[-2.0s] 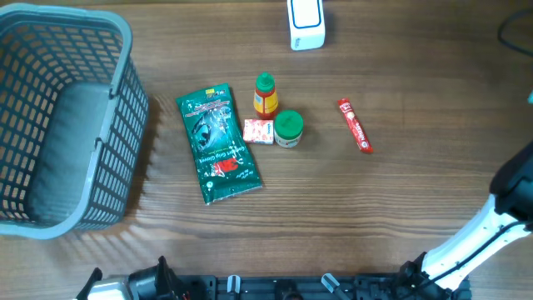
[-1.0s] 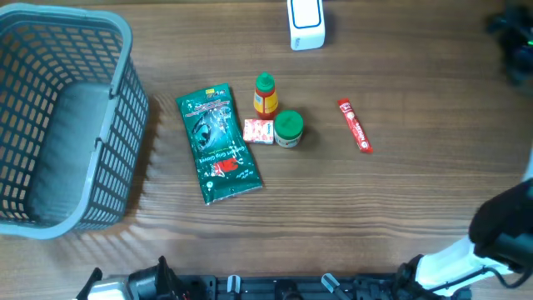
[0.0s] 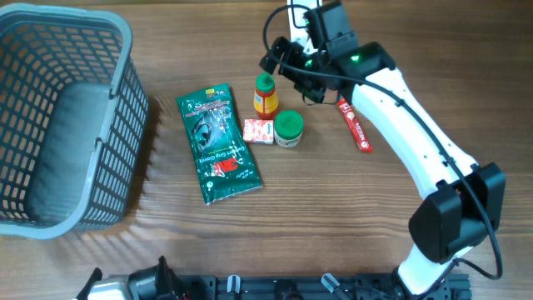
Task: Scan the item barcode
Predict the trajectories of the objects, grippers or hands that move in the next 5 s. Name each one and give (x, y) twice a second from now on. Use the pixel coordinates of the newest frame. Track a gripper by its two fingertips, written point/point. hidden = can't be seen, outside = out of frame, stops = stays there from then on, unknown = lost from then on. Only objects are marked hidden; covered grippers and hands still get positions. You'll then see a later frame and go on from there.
red and yellow sauce bottle with green cap: (266, 96) (266, 96) (266, 96) (266, 96) (294, 106) (322, 117) (348, 128) (358, 141) (342, 146) (339, 149) (339, 149)
robot's right gripper: (262, 64)/(296, 85) (257, 55)/(295, 73) (238, 73)/(275, 84) (254, 79)/(279, 84) (264, 78)/(282, 81) (332, 73)/(351, 80) (345, 105)/(363, 112) (366, 111)/(386, 121) (344, 128)/(362, 137) (329, 125)/(365, 140) (397, 97)/(416, 139)

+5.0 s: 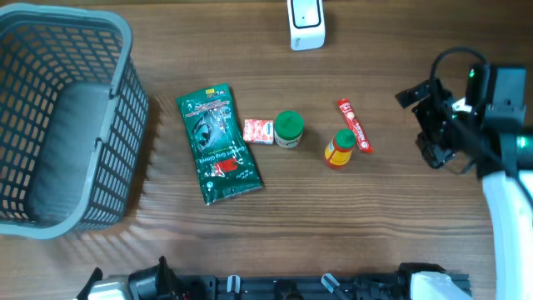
red and yellow sauce bottle with green cap: (339, 149) (339, 149) (339, 149) (336, 149) (334, 151) (340, 164) (347, 171) (345, 157) (343, 150) (354, 125) (344, 82)
robot's right gripper: (397, 97)/(416, 139) (350, 125)/(363, 159) (329, 134)/(343, 167) (318, 138)/(331, 173) (320, 141)/(327, 169) (324, 156)/(330, 172) (333, 162)/(341, 179) (327, 139)/(326, 155) (327, 136)/(326, 151) (342, 112)/(351, 125) (337, 67)/(347, 80)

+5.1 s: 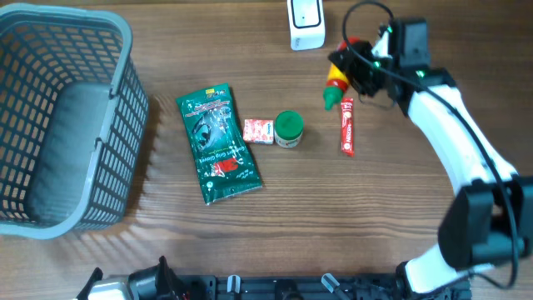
red and yellow sauce bottle with green cap: (341, 73) (314, 32) (310, 20) (395, 49) (501, 86) (521, 105) (519, 118) stops
robot's right gripper: (331, 55)/(342, 68) (309, 9)/(321, 22) outside/(327, 9) (367, 17)/(380, 29) outside outside outside (523, 75)/outside (412, 69)/(454, 97) (332, 112)/(366, 115) (338, 124)/(358, 125)

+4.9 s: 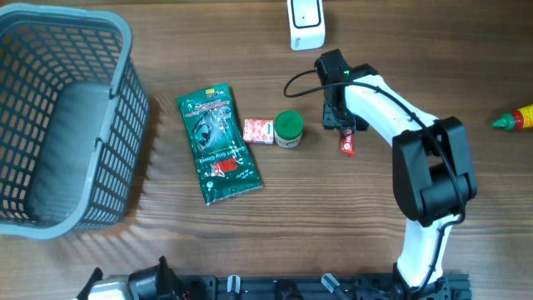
red coffee stick sachet: (347, 126) (350, 129) (327, 133) (317, 129) (303, 140) (286, 156) (273, 168) hidden hidden hidden (249, 179)
robot's right gripper: (338, 124)/(358, 124) (354, 126)/(354, 126) (320, 134)/(320, 134) (309, 117)/(309, 117) (305, 130)/(306, 130) (261, 150)/(261, 150) (262, 164)/(263, 164) (244, 156)/(244, 156) (236, 181)/(251, 148) (243, 184)/(254, 161) (248, 182)/(253, 170)

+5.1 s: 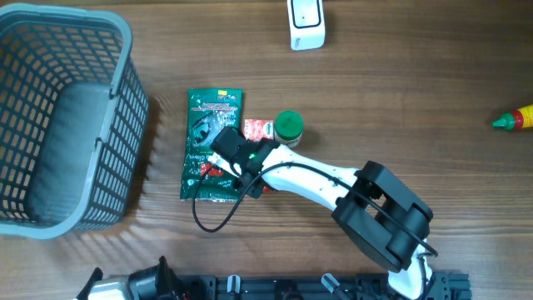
red coffee stick sachet: (249, 178) (254, 160) (275, 140) (277, 146) (280, 153) (278, 133) (268, 75) (251, 28) (215, 38) (238, 93) (285, 126)
robot's right gripper: (251, 177)/(252, 176) (256, 171)/(256, 170) (274, 150)/(274, 150) (270, 147)/(270, 147) (274, 155)/(275, 156) (274, 154)/(274, 154) (274, 112)/(274, 112) (249, 20)/(249, 19) (210, 29)/(211, 28) (234, 88)/(234, 87) (277, 121)/(276, 121)

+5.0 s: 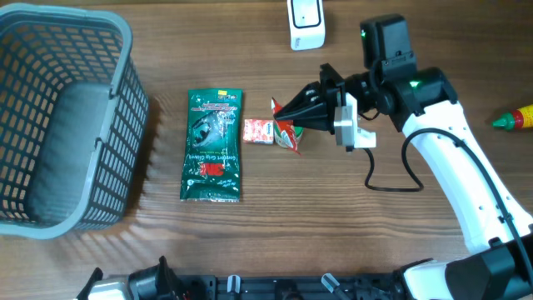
red coffee stick sachet: (285, 126) (290, 116) (301, 72) (313, 29) (353, 30) (462, 42) (510, 79) stops
robot's right gripper: (277, 121)/(276, 121) (288, 109)/(287, 109) (322, 62)/(323, 61) (309, 37)/(310, 37) (307, 32)/(308, 32) (458, 48)/(458, 48) (498, 73)/(525, 100) (419, 73)/(427, 113) (295, 96)/(328, 118) (277, 112)/(314, 126) (269, 128)/(299, 142)

